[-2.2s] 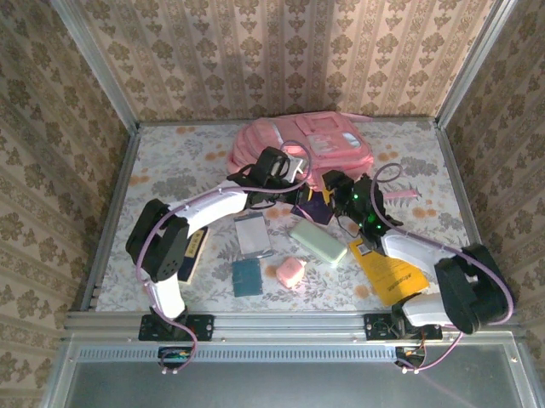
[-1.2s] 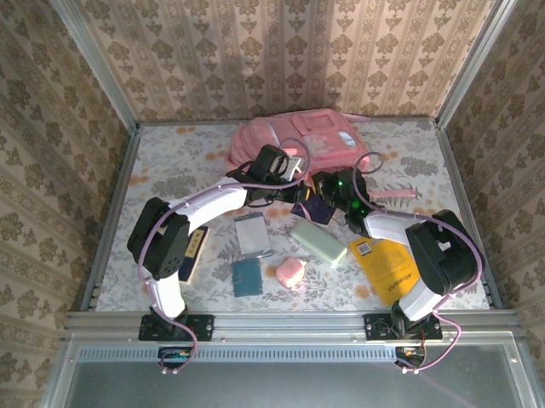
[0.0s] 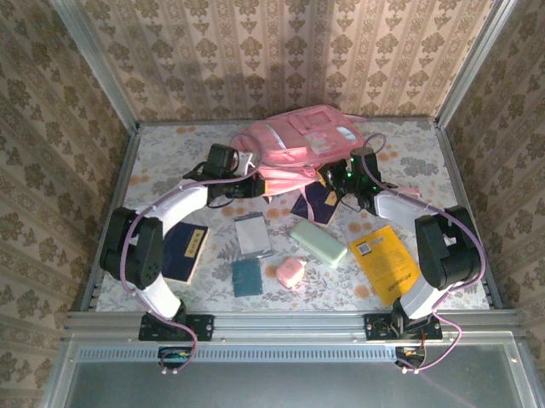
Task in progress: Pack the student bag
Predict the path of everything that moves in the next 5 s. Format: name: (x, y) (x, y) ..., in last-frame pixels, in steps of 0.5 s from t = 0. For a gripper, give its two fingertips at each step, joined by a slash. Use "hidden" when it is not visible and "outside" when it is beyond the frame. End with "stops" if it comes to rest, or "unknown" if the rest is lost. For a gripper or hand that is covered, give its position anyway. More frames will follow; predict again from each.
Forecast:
pink backpack: (298, 147) (295, 148) (301, 154) (305, 154) (307, 155) (307, 155) (307, 155) (307, 156) (309, 157) (311, 159) (320, 161)
robot's left gripper: (265, 189)/(265, 189) (269, 186)/(270, 186) (285, 194)/(285, 194) (292, 195)/(292, 195) (289, 196)/(289, 196) (282, 195)/(283, 195) (274, 192)/(275, 192) (271, 184)/(272, 184) (278, 187)/(279, 187) (281, 188)/(282, 188) (293, 195)/(293, 195)
robot's right gripper: (319, 172)/(320, 174) (318, 151)/(330, 166) (322, 156)/(336, 170) (293, 168)/(301, 185) (294, 178)/(294, 178) (297, 178)/(298, 178) (300, 176)/(301, 176) (305, 172)/(306, 172) (309, 173)/(309, 174) (298, 173)/(311, 181) (322, 180)/(332, 199)

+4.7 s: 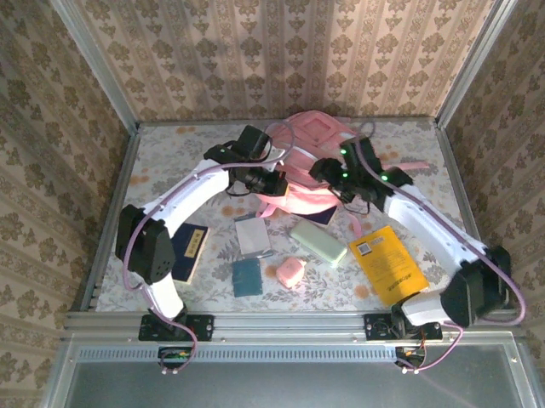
pink backpack: (315, 161) (323, 161) (324, 161) (325, 160) (325, 159) (324, 159) (323, 159) (305, 156) (298, 160) stops
robot's left gripper: (285, 192)/(285, 192) (300, 198)/(301, 198) (309, 198)/(309, 199) (306, 194)/(306, 194) (298, 192)/(298, 192) (283, 192)/(283, 192) (277, 190)/(277, 190) (261, 180)/(261, 180) (271, 191)/(271, 191) (265, 193)/(265, 193) (267, 195)/(268, 195)
robot's right gripper: (314, 174)/(330, 187) (321, 194)/(327, 215) (317, 181)/(319, 199) (319, 185)/(319, 186) (320, 185)/(320, 186) (321, 187)/(322, 188) (326, 186)/(326, 187) (315, 157)/(322, 167) (309, 167)/(322, 170) (294, 201)/(302, 183) (280, 202)/(284, 182)

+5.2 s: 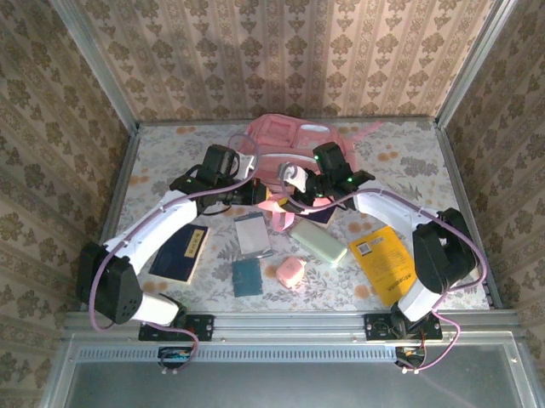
robot's left gripper: (267, 194)/(267, 194) (264, 193)/(265, 193) (256, 185)/(257, 185) (254, 185)/(255, 185) (259, 189)/(260, 189) (259, 190)/(262, 190) (259, 191)/(264, 191) (266, 192)/(266, 192) (263, 189)/(264, 189) (257, 187)/(257, 187) (253, 189)/(253, 189)
robot's right gripper: (278, 202)/(282, 184) (279, 192)/(279, 191) (283, 188)/(284, 186) (284, 188)/(284, 187) (284, 192)/(285, 191) (284, 192)/(285, 191) (284, 193)/(285, 191) (285, 194)/(285, 193) (288, 190)/(288, 189) stops

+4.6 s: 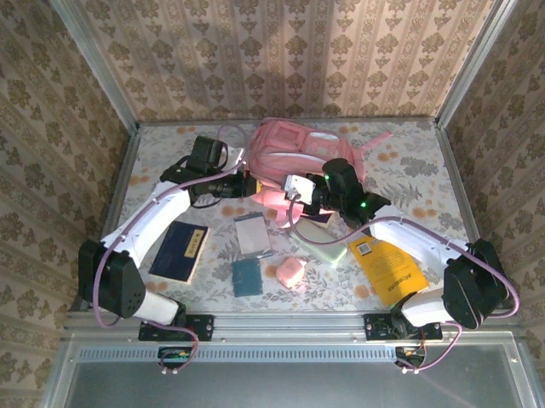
pink backpack: (305, 164) (296, 170) (302, 175) (308, 176) (307, 178) (305, 179) (305, 180) (306, 182) (306, 182) stops
robot's left gripper: (255, 188)/(256, 188) (251, 187)/(251, 187) (265, 189)/(265, 189) (271, 192)/(271, 192) (267, 192)/(268, 192) (248, 188)/(249, 188) (260, 196)/(267, 198) (268, 203)/(284, 204) (272, 198)/(286, 199) (255, 187)/(260, 187) (255, 191)/(267, 193)
robot's right gripper: (289, 190)/(289, 189) (288, 193)/(289, 190) (284, 193)/(292, 168) (280, 197)/(284, 183) (279, 194)/(279, 192) (283, 189)/(283, 187) (286, 190)/(286, 189) (282, 188)/(283, 187) (277, 184)/(278, 184) (274, 186)/(275, 186) (274, 190)/(275, 190)

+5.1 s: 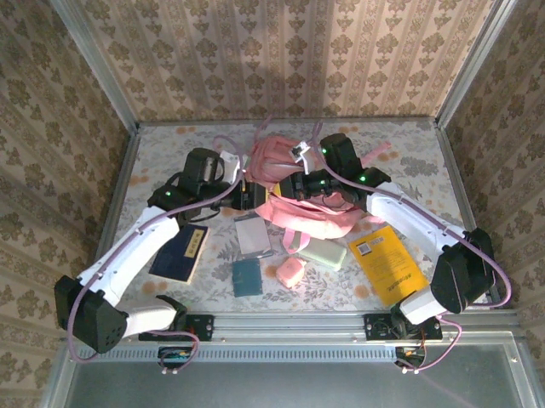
pink backpack: (306, 187) (306, 188) (306, 188) (307, 189) (307, 190) (308, 192) (310, 195) (314, 199) (316, 201) (321, 203) (323, 202)
robot's left gripper: (254, 192)/(267, 194) (264, 197)/(272, 199) (269, 198)/(273, 198) (268, 198)/(268, 198) (258, 198)/(258, 198) (250, 189)/(251, 189) (253, 178)/(255, 176) (239, 154)/(260, 161) (269, 163)/(282, 186) (286, 168)/(286, 169) (287, 166)/(287, 167)
robot's right gripper: (274, 190)/(275, 190) (274, 189)/(275, 188) (274, 189)/(275, 188) (276, 188)/(276, 187) (279, 188)/(279, 188) (284, 185)/(285, 185) (292, 170)/(293, 169) (295, 164)/(296, 163) (293, 178)/(294, 176) (299, 185)/(311, 167) (358, 168)/(369, 174)

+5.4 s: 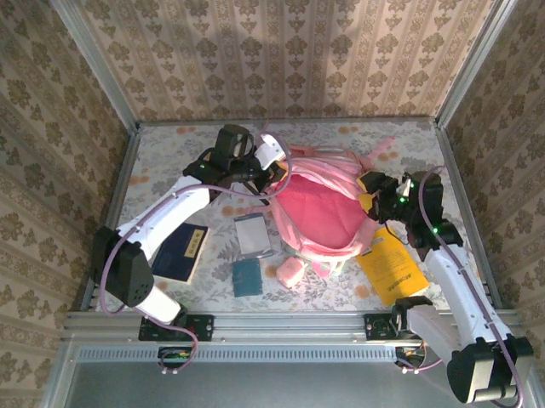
pink backpack: (324, 201) (323, 200) (322, 200) (319, 198) (317, 197) (294, 169) (258, 122) (226, 139) (218, 167) (223, 188) (224, 190)
robot's left gripper: (286, 168)/(287, 169) (285, 168)/(286, 170) (285, 169)/(286, 170) (296, 169)/(303, 188) (315, 182)/(317, 196) (298, 138)/(298, 139) (228, 81)/(230, 81) (188, 94)/(189, 94) (192, 120)/(193, 121) (218, 163)/(219, 163) (229, 166)/(230, 165)
robot's right gripper: (358, 179)/(359, 195) (367, 181)/(367, 202) (360, 178)/(359, 187) (361, 175)/(361, 176) (359, 174)/(359, 175) (359, 151)/(359, 166) (348, 157)/(358, 169) (327, 190)/(340, 194) (309, 225)/(325, 223) (305, 246)/(321, 240) (288, 263)/(310, 247)

